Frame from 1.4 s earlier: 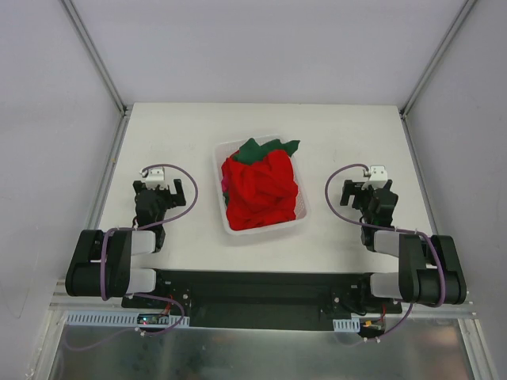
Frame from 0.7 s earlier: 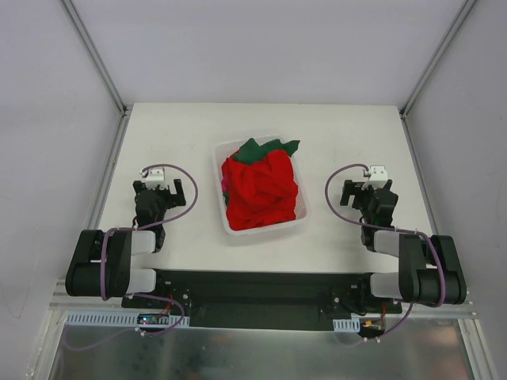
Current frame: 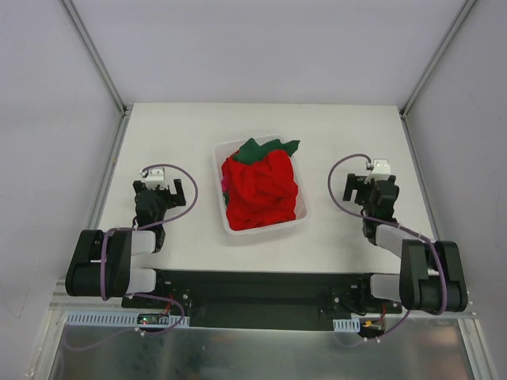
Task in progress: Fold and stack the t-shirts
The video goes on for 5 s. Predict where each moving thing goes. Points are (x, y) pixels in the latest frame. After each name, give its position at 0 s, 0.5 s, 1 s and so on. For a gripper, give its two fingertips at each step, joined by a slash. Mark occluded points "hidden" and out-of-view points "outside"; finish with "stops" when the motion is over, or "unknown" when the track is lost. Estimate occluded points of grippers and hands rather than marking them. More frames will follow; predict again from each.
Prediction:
white plastic basket: (260, 185) (260, 185) (260, 185) (260, 185) (260, 185) (260, 185) (260, 185) (257, 184) (262, 173) (295, 148) (335, 136)
red t-shirt: (261, 191) (261, 191) (261, 191) (261, 191) (261, 191) (261, 191) (261, 191) (258, 190) (263, 177) (295, 151) (334, 137)
green t-shirt: (259, 170) (259, 170) (259, 170) (259, 170) (259, 170) (259, 170) (259, 170) (256, 169) (262, 158) (297, 135) (341, 123)
pink t-shirt: (252, 188) (252, 188) (252, 188) (252, 188) (252, 188) (252, 188) (252, 188) (249, 187) (255, 176) (287, 150) hidden
robot's left gripper: (154, 186)/(180, 186) (153, 186)/(179, 185) (152, 182)/(179, 181) (156, 177)/(182, 172) (168, 180)/(193, 176) (172, 181)/(196, 178) (174, 182)/(197, 179) (174, 182)/(197, 179) (176, 184)/(200, 181) (184, 191)/(205, 187) (189, 193)/(210, 188)
robot's right gripper: (348, 183)/(374, 185) (356, 173)/(384, 176) (336, 176)/(363, 176) (313, 186)/(339, 183) (308, 188)/(335, 185) (303, 197)/(329, 192) (300, 204)/(318, 201) (299, 205)/(302, 204) (300, 194)/(303, 194) (335, 171)/(338, 172) (365, 168)/(368, 169)

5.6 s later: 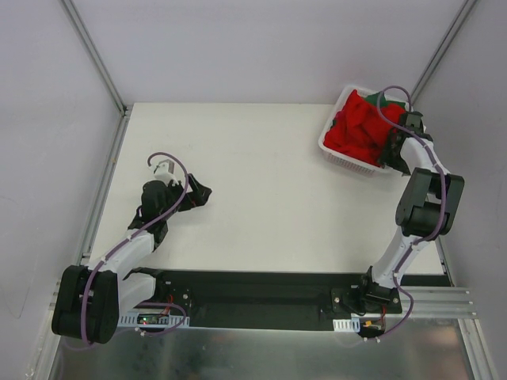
white plastic basket: (366, 131) (367, 131) (367, 131) (367, 131) (367, 131) (367, 131) (367, 131) (378, 129) (389, 127) (394, 127) (397, 128)
red t-shirt: (364, 130) (364, 130) (364, 130) (364, 130) (364, 130) (364, 130) (364, 130) (381, 125) (394, 124) (400, 125) (404, 125)
green t-shirt: (375, 120) (376, 120) (376, 120) (376, 120) (376, 120) (376, 120) (376, 120) (386, 119) (394, 119) (398, 120) (400, 121)
robot's right gripper: (386, 168)/(403, 174) (395, 156)/(421, 167) (332, 152)/(357, 155) (307, 162)/(328, 162) (298, 148)/(320, 148) (295, 145)/(311, 143) (305, 140)/(306, 140) (326, 150)/(326, 150) (350, 162)/(350, 162) (364, 161)/(364, 161) (366, 161)/(366, 161)

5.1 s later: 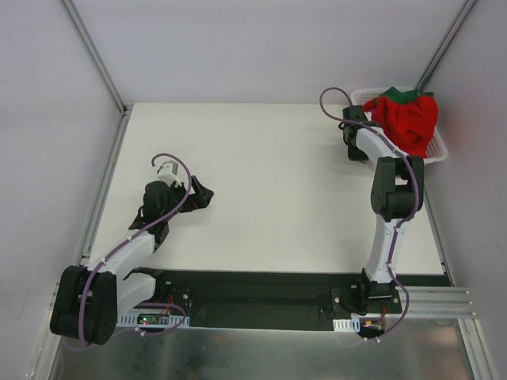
red t-shirt: (405, 125) (405, 125) (405, 125) (405, 125) (404, 125) (402, 124) (402, 124) (402, 124) (402, 125) (398, 126) (354, 130)
robot's right gripper: (366, 162)/(366, 162) (372, 168)/(372, 168) (383, 176)/(383, 176) (393, 179)/(393, 179) (392, 173)/(392, 173) (393, 173)/(393, 173) (386, 156)/(407, 163) (385, 125)/(411, 132) (393, 135)/(399, 137) (405, 116)/(405, 116) (378, 76)/(379, 76)

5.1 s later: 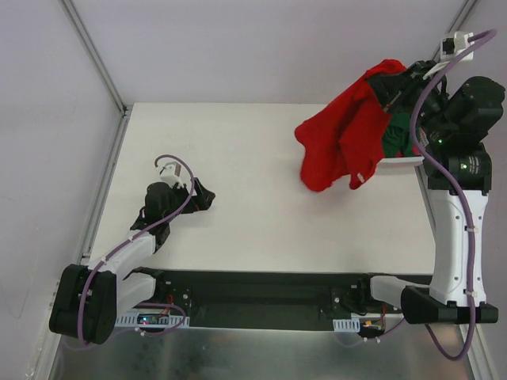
red t-shirt: (347, 131) (305, 180) (300, 203) (302, 200) (303, 186) (303, 177) (304, 179) stops
robot's left gripper: (192, 195)/(213, 193) (192, 195)/(213, 193) (192, 194)/(213, 192) (193, 193)/(214, 192) (195, 191)/(216, 190) (230, 191)/(244, 190) (261, 176)/(274, 178) (261, 183)/(277, 186) (267, 182)/(282, 185) (268, 186)/(277, 188) (272, 189)/(273, 189)
robot's right gripper: (371, 76)/(372, 76) (335, 121)/(336, 121) (313, 166)/(314, 166) (315, 145)/(316, 145) (317, 119)/(318, 119) (318, 133)/(318, 133) (323, 140)/(324, 140) (328, 143)/(328, 143) (332, 147)/(332, 147) stops

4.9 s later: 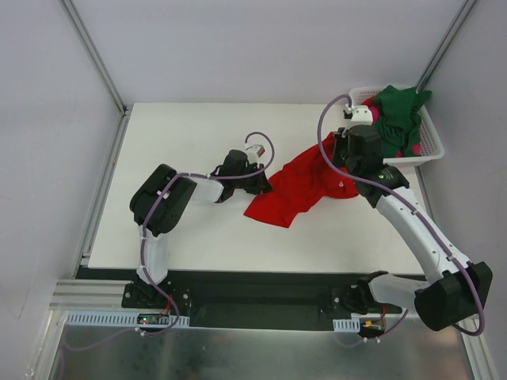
red t-shirt: (303, 183) (299, 177) (294, 171) (288, 165) (292, 187) (295, 210) (294, 214) (303, 223) (289, 240) stops
robot's left gripper: (272, 188)/(273, 189) (265, 163)/(265, 163) (244, 158)/(244, 158) (199, 144)/(199, 144) (165, 156)/(165, 156) (194, 168)/(194, 168) (208, 182)/(208, 182) (182, 203)/(182, 203) (243, 203)/(243, 203) (234, 207)/(250, 212) (232, 196)/(250, 204)
robot's right gripper: (334, 148)/(335, 148) (344, 149)/(345, 149) (357, 154)/(358, 154) (378, 149)/(379, 149) (414, 166)/(414, 166) (388, 162)/(389, 161) (356, 168)/(356, 168) (405, 192)/(406, 192) (318, 179)/(318, 179) stops

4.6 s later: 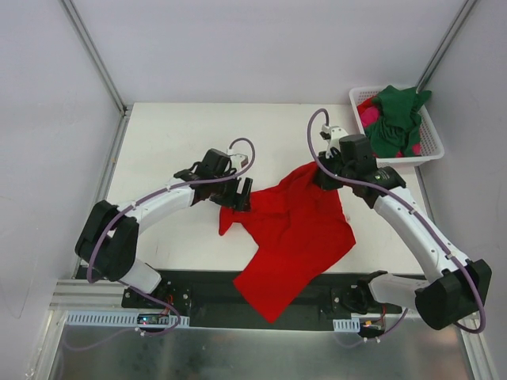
red t-shirt: (290, 238) (290, 238) (290, 238) (290, 238) (290, 238) (283, 232) (274, 228) (273, 235) stops
robot's left gripper: (233, 202)/(250, 209) (233, 195)/(250, 202) (241, 196)/(250, 200) (245, 200)/(252, 203) (247, 207)/(247, 207) (241, 172)/(241, 172) (205, 160)/(205, 160) (205, 177)/(205, 177) (205, 182)/(205, 182) stops
robot's right gripper: (315, 180)/(315, 180) (316, 182)/(317, 182) (318, 184)/(318, 184) (318, 184)/(319, 183) (319, 184)/(319, 183) (321, 182)/(322, 182) (329, 184)/(329, 184) (326, 191)/(339, 189) (325, 204)/(338, 203) (321, 232)/(334, 232) (316, 233)/(328, 234)

